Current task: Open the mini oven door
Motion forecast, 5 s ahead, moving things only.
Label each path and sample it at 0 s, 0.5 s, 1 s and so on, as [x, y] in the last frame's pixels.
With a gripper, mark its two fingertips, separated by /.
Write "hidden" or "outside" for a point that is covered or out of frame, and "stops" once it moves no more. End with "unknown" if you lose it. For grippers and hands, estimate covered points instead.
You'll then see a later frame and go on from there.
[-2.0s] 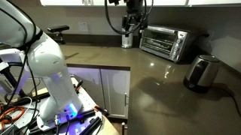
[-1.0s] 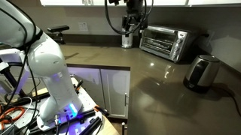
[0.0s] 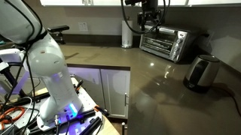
gripper: [157, 34]/[144, 33] [159, 27]/[146, 27] [160, 27]/[148, 26] [154, 31]/[143, 30] [153, 35]/[143, 34] [160, 34]/[151, 33] [164, 34]/[155, 32] [162, 29]/[153, 28] [162, 24]/[153, 23] [163, 24]/[154, 24] [165, 25]/[156, 24]

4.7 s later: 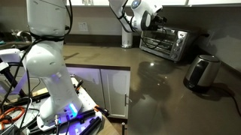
glass oven door with silver handle: [158, 40] [158, 40] [158, 40] [158, 40] [157, 41] [157, 41] [156, 41] [156, 41] [155, 42] [153, 43] [152, 44]
gripper: [165, 24]/[155, 23] [164, 28]/[155, 26] [164, 28]/[155, 25] [164, 28]/[155, 26] [163, 29]/[154, 28] [162, 31]/[153, 28] [160, 34]/[152, 32] [159, 36]/[151, 33] [158, 36]/[150, 34] [152, 36]/[145, 33] [148, 40]/[141, 36]

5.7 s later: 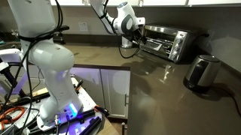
gripper: [145, 44]/[138, 40] [144, 44]/[138, 40] [146, 43]/[139, 39] [143, 43]/[137, 39] [137, 46]/[132, 42] [135, 47]/[131, 43] [137, 44]/[132, 40] [143, 35]/[137, 33] [154, 33]/[146, 31] [149, 42]/[142, 39] [146, 45]/[140, 41]

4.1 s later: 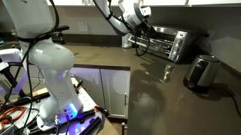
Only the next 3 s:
glass oven door with silver handle: [150, 46] [148, 48] [147, 51] [146, 52] [145, 55] [145, 58] [145, 58]
gripper: [154, 35]/[146, 33] [148, 43]/[141, 39] [145, 45]/[140, 41] [142, 48]/[137, 43] [139, 49]/[135, 43] [139, 49]/[135, 44] [139, 44]/[134, 40]

